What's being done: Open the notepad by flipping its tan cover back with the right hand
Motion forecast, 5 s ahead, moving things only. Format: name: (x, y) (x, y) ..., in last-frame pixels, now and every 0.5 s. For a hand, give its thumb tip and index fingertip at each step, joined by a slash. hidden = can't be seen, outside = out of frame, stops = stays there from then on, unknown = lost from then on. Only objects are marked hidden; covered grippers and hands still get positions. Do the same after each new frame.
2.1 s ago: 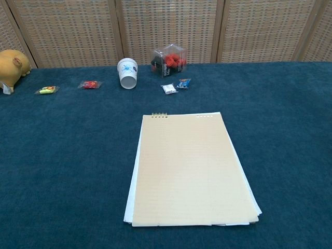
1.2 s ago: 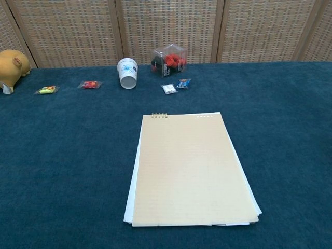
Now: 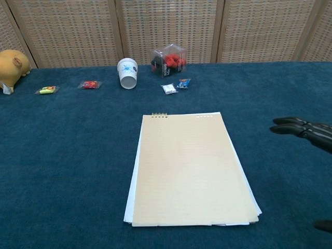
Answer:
notepad with tan cover: (189, 169) (189, 169) (189, 169) (189, 169) (189, 169) (189, 169) (189, 169) (187, 167) (184, 158) (184, 156) (184, 151)
right robot hand: (313, 224)/(270, 129) (276, 225)/(237, 136) (247, 232)/(210, 145) (233, 227)/(202, 147) (225, 230)/(197, 150) (216, 232)/(190, 155) (209, 228)/(186, 154) (203, 219)/(184, 150) (201, 182)/(185, 132) (201, 164)/(186, 118) (199, 137)/(191, 115)

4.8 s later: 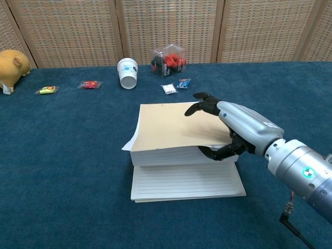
notepad with tan cover: (184, 153) (184, 150) (186, 140) (195, 142) (211, 168) (222, 187) (238, 198) (242, 203) (244, 201) (237, 174) (225, 151)
right robot hand: (199, 146)/(185, 115) (199, 122)/(200, 115) (203, 107)/(203, 100) (223, 112)/(223, 103) (243, 137)/(241, 127) (258, 162)/(257, 153) (282, 174)/(281, 166) (293, 192)/(293, 184) (290, 183)/(291, 174) (267, 123)/(265, 109) (233, 73)/(229, 56)

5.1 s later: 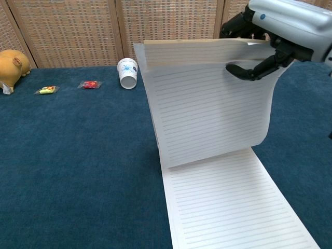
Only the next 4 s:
notepad with tan cover: (222, 149) (215, 143) (211, 140) (206, 138) (201, 140) (198, 142) (198, 150) (199, 159) (199, 159)
right robot hand: (227, 66)/(222, 50) (208, 52)/(203, 37) (193, 45)/(189, 31) (181, 42)/(177, 29) (170, 45)/(165, 32) (165, 54)/(158, 34) (159, 62)/(147, 26) (161, 61)/(144, 12) (174, 57)/(155, 5)

